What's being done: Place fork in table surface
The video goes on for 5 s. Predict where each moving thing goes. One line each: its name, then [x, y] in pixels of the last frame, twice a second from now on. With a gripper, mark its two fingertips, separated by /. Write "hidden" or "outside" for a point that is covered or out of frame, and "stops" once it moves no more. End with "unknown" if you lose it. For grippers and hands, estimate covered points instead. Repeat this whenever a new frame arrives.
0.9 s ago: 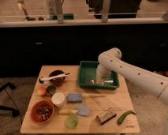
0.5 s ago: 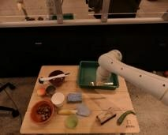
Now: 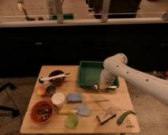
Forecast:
silver metal fork: [104, 87] [105, 89] [107, 91] [108, 92] [110, 94] [110, 94] [110, 95] [110, 97] [108, 98] [107, 100] [106, 100]
robot's right gripper: [100, 87]/[100, 86] [101, 89]/[101, 88] [102, 89]/[102, 88] [105, 92]/[104, 91] [106, 94]/[106, 93] [106, 93]/[106, 92] [107, 95]/[107, 94] [106, 97]/[106, 96] [105, 99]/[105, 97] [104, 100]/[104, 98] [104, 103]/[103, 97]

